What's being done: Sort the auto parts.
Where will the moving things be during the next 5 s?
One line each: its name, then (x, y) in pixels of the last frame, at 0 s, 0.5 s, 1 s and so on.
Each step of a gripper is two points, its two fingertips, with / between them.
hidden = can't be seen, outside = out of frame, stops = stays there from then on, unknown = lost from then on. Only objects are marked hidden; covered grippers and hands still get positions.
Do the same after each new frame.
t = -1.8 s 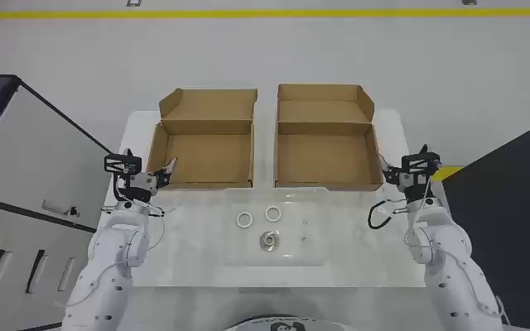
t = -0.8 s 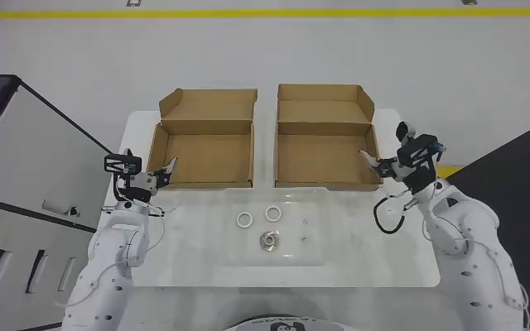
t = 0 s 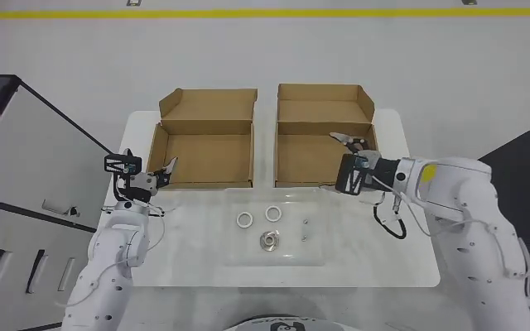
robot's right gripper: (316, 192)/(329, 132) (313, 205)/(311, 146) (313, 213)/(298, 158) (316, 214)/(291, 164) (321, 226)/(287, 182) (322, 232)/(286, 192) (318, 235)/(283, 196) (317, 238)/(283, 199) (315, 242)/(288, 211) (315, 246)/(292, 219) (312, 247)/(293, 224)

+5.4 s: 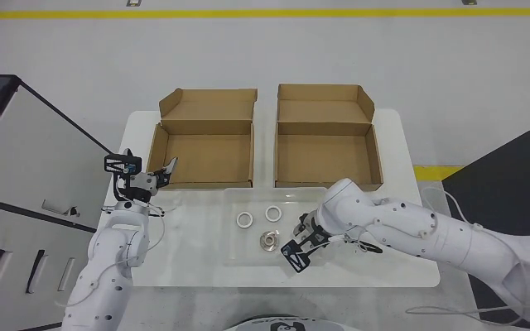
robot's right gripper: (313, 247)/(294, 225) (309, 244)/(295, 228) (299, 234)/(299, 234) (296, 221)/(296, 221) (304, 209)/(303, 209) (308, 205)/(308, 204) (311, 206)/(311, 205) (312, 205)/(312, 205) (312, 205)/(312, 205) (310, 206)/(309, 205) (315, 201)/(314, 200)

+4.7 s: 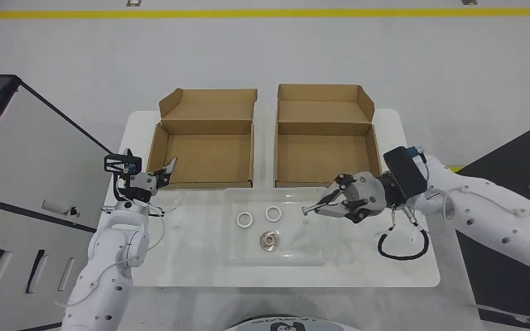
small silver bolt: (307, 210) (311, 202) (328, 196) (349, 197) (376, 200) (317, 200) (372, 194) (395, 186) (327, 222) (317, 231) (327, 231)
robot's right gripper: (310, 206)/(310, 205) (315, 196)/(315, 195) (326, 185)/(325, 183) (348, 188)/(347, 186) (371, 190)/(369, 188) (312, 190)/(311, 188) (355, 191)/(353, 189) (406, 165)/(404, 163) (315, 214)/(314, 213) (330, 219)/(328, 217) (334, 217)/(332, 215)

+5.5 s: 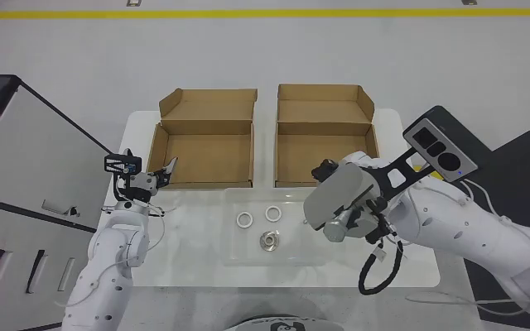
small silver bolt: (336, 230) (330, 185) (363, 133) (366, 132) (365, 146) (368, 145) (349, 134) (340, 141) (330, 147) (332, 153) (333, 156)
robot's right gripper: (334, 217)/(332, 215) (332, 180)/(331, 179) (367, 132)/(366, 131) (369, 130)/(369, 129) (368, 144)/(368, 143) (369, 141)/(369, 141) (349, 131)/(349, 130) (335, 134)/(335, 134) (328, 144)/(328, 143) (329, 150)/(329, 149) (331, 151)/(331, 151)

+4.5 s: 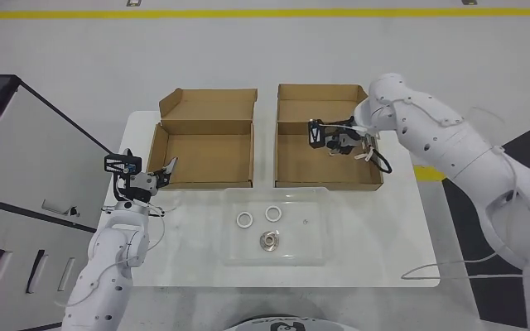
small silver bolt: (332, 153) (333, 156) (334, 159) (334, 163) (335, 164) (335, 164) hidden hidden hidden (335, 164) hidden
robot's right gripper: (329, 150)/(329, 149) (331, 151)/(331, 151) (332, 158)/(331, 158) (332, 163)/(332, 161) (332, 173)/(331, 133) (337, 175)/(337, 124) (338, 212)/(334, 151) (333, 227)/(315, 167) (326, 228)/(301, 172) (306, 245)/(287, 190) (302, 250)/(293, 198)

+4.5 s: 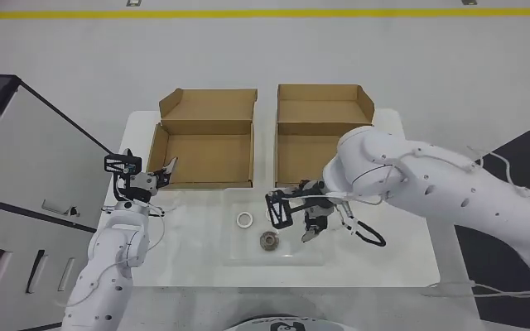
robot's right gripper: (306, 245)/(287, 190) (302, 250)/(293, 198) (304, 252)/(299, 203) (306, 252)/(303, 204) (303, 245)/(303, 209) (305, 240)/(305, 210) (305, 230)/(305, 208) (303, 230)/(304, 210) (304, 230)/(304, 212) (304, 223)/(304, 222) (302, 222)/(302, 222)

